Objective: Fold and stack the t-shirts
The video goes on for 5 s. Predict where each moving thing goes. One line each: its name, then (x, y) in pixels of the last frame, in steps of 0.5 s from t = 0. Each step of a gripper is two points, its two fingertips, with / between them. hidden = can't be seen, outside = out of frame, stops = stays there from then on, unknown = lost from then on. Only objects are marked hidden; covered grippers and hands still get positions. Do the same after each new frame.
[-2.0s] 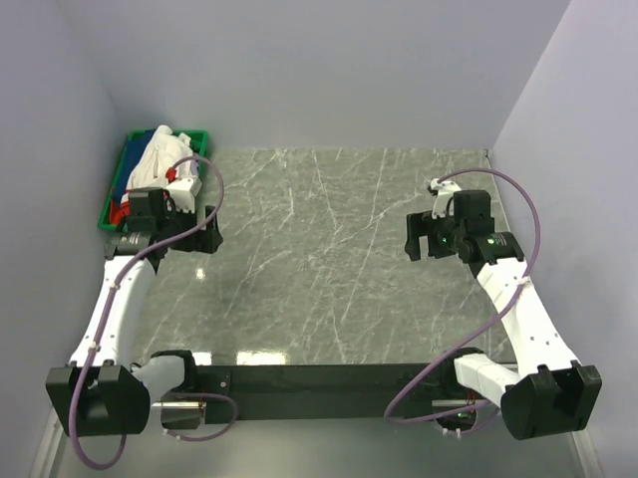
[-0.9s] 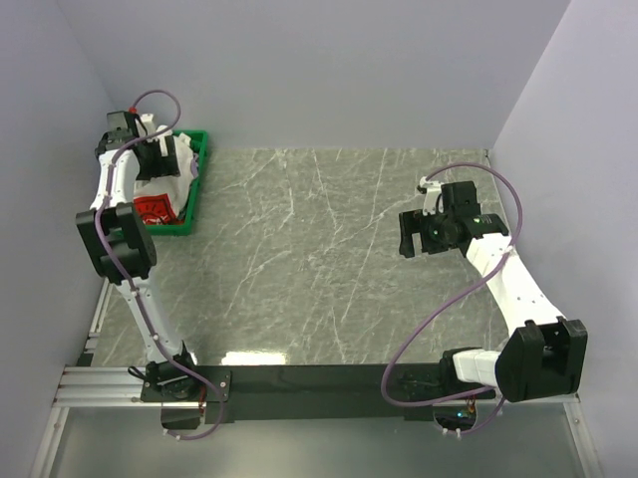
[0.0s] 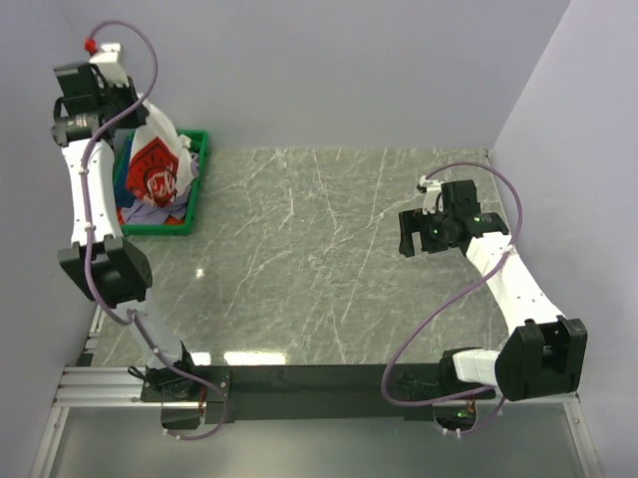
white t-shirt with red print: (158, 157) (235, 100) (318, 208) (303, 276) (299, 291) (299, 291) (299, 291) (301, 288) (314, 277) (308, 282) (306, 283)
robot's left gripper: (149, 111)/(149, 111) (228, 53)/(228, 53) (249, 100)/(250, 100) (192, 213)/(208, 213) (194, 219)/(214, 223) (200, 212)/(222, 219) (202, 216)/(222, 221) (218, 222)/(221, 222) (224, 191)/(224, 191) (206, 209)/(206, 209) (207, 217)/(207, 217)
robot's right gripper: (401, 249)/(431, 243) (406, 238)/(436, 233) (416, 230)/(445, 229) (396, 256)/(421, 249) (366, 279)/(387, 270) (363, 284)/(376, 280) (369, 286)/(369, 286) (379, 274)/(379, 274) (400, 229)/(400, 229) (373, 298)/(376, 292) (368, 307)/(377, 293)

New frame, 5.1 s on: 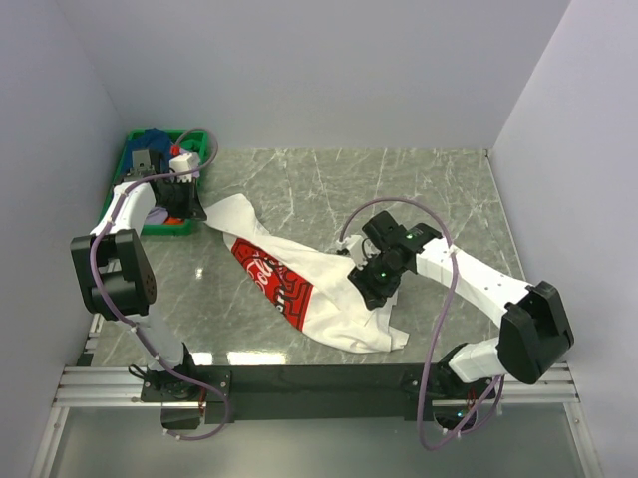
white t-shirt with red print: (306, 283) (306, 283) (306, 283) (306, 283) (316, 261) (327, 239) (336, 216) (334, 187) (331, 87) (325, 166) (323, 212)
robot's left gripper: (206, 217)/(206, 217) (206, 217)/(206, 217) (206, 218)/(206, 218) (207, 219)/(207, 219) (202, 203)/(202, 203) (192, 156)/(192, 156) (172, 164)/(172, 164) (197, 123)/(197, 123) outside (202, 187)/(202, 187) (208, 248)/(208, 248)
robot's right gripper: (368, 308)/(374, 298) (360, 319)/(365, 311) (358, 322)/(362, 315) (360, 320)/(360, 320) (369, 277)/(369, 277) (434, 196)/(434, 196) (492, 173)/(492, 173) (456, 116)/(456, 116) (488, 0)/(488, 0) (428, 174)/(428, 174) (433, 232)/(433, 232)

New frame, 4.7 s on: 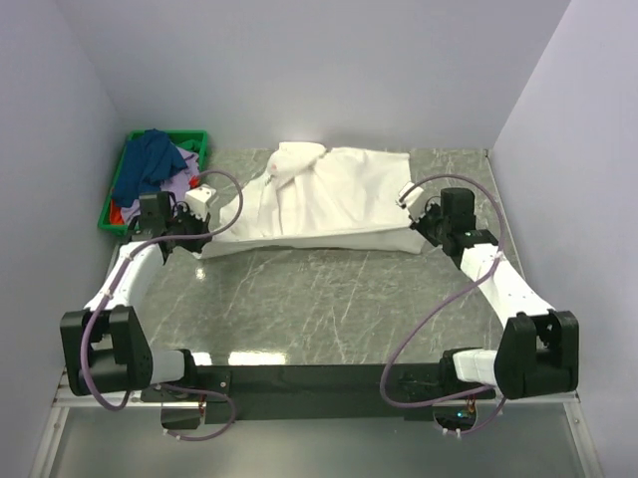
white t-shirt with red print: (322, 202) (323, 221) (324, 247) (324, 247) (324, 247) (323, 264) (326, 279) stops
robot's left gripper: (210, 237)/(210, 237) (206, 275)/(206, 275) (198, 259)/(211, 282) (228, 196)/(245, 203) (237, 211)/(252, 217) (227, 241)/(227, 241) (208, 260)/(216, 265) (284, 189)/(294, 198) (314, 202)/(322, 212) (318, 207)/(322, 211) (297, 202)/(297, 202)
robot's right gripper: (428, 224)/(428, 224) (437, 263)/(437, 263) (436, 269)/(442, 258) (410, 202)/(415, 200) (404, 208)/(409, 207) (421, 230)/(423, 229) (436, 249)/(441, 246) (436, 209)/(449, 205) (435, 215)/(449, 213) (440, 217)/(445, 217) (449, 222)/(449, 222)

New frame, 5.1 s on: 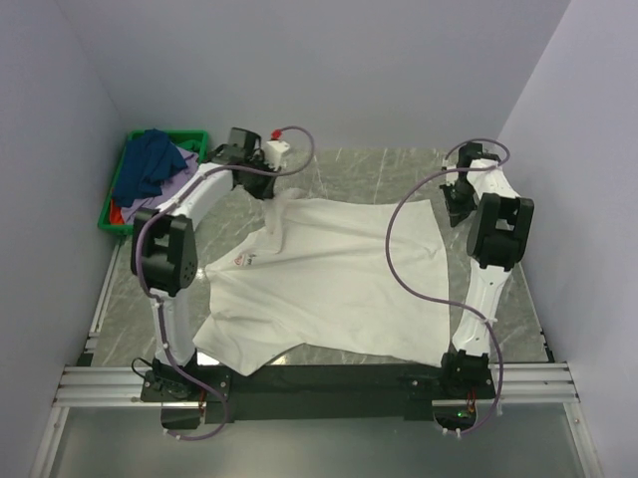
robot's left gripper: (275, 198)/(275, 198) (233, 225)/(244, 230) (226, 177)/(246, 183) (252, 181)/(272, 188) (264, 192)/(275, 196) (257, 184)/(257, 184) (249, 184)/(249, 184) (243, 198)/(253, 199) (259, 189)/(274, 191) (261, 201)/(261, 201) (238, 183)/(259, 188)
robot's right gripper: (453, 226)/(453, 226) (447, 221)/(454, 220) (401, 195)/(412, 191) (392, 199)/(402, 194) (402, 196)/(402, 196) (422, 206)/(422, 206) (443, 216)/(443, 216) (442, 227)/(442, 227) (440, 220)/(440, 220) (437, 213)/(437, 213) (436, 219)/(436, 219)

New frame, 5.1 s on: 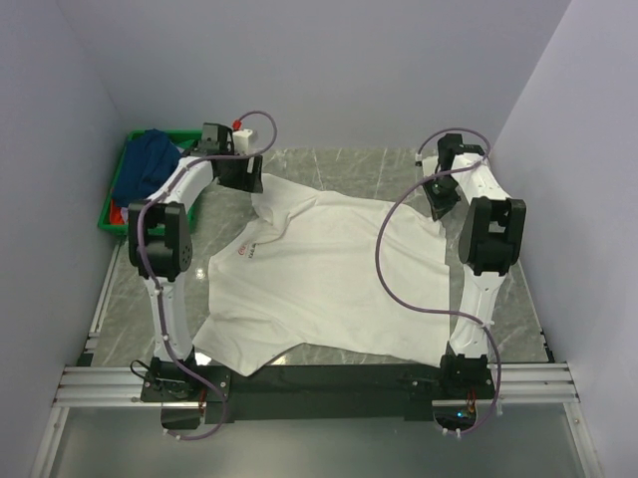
white t-shirt with red print: (323, 278) (323, 278) (322, 279) (321, 291) (321, 299) (321, 299) (321, 299) (321, 289) (322, 278) (321, 281) (323, 274)
robot's left gripper: (242, 186)/(262, 191) (249, 188)/(266, 191) (255, 190)/(255, 190) (226, 273)/(228, 274) (221, 213)/(230, 220) (223, 239)/(233, 245) (229, 245)/(231, 247) (229, 204)/(229, 204) (233, 192)/(233, 192) (235, 189)/(235, 189) (239, 173)/(239, 173)
robot's right gripper: (435, 219)/(435, 219) (434, 220)/(434, 220) (435, 222)/(435, 222) (441, 269)/(441, 269) (439, 268)/(439, 268) (438, 260)/(438, 260) (438, 256)/(438, 256) (438, 225)/(438, 225) (435, 218)/(435, 218) (437, 222)/(437, 222) (439, 198)/(439, 198)

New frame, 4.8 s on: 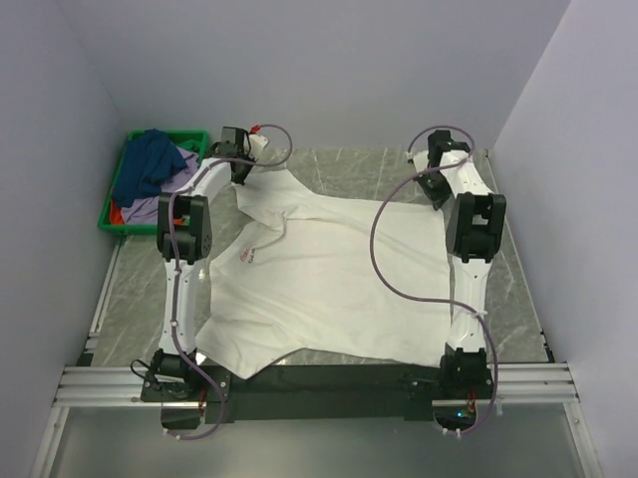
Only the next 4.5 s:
white t-shirt with red print: (322, 278) (324, 267) (324, 267) (324, 267) (325, 266) (324, 265) (324, 265) (323, 264) (317, 258) (317, 258)
robot's left gripper: (238, 178)/(238, 178) (229, 159)/(243, 165) (271, 160)/(278, 162) (273, 184)/(279, 184) (281, 171)/(296, 175) (271, 146)/(284, 151) (262, 182)/(266, 182) (251, 187)/(254, 187) (225, 168)/(239, 170) (227, 178)/(232, 178)
robot's right gripper: (437, 209)/(437, 209) (433, 191)/(448, 183) (429, 188)/(435, 186) (426, 202)/(430, 201) (427, 206)/(432, 205) (423, 210)/(427, 209) (423, 220)/(423, 220) (427, 227)/(427, 227) (424, 214)/(424, 214) (411, 218)/(411, 218)

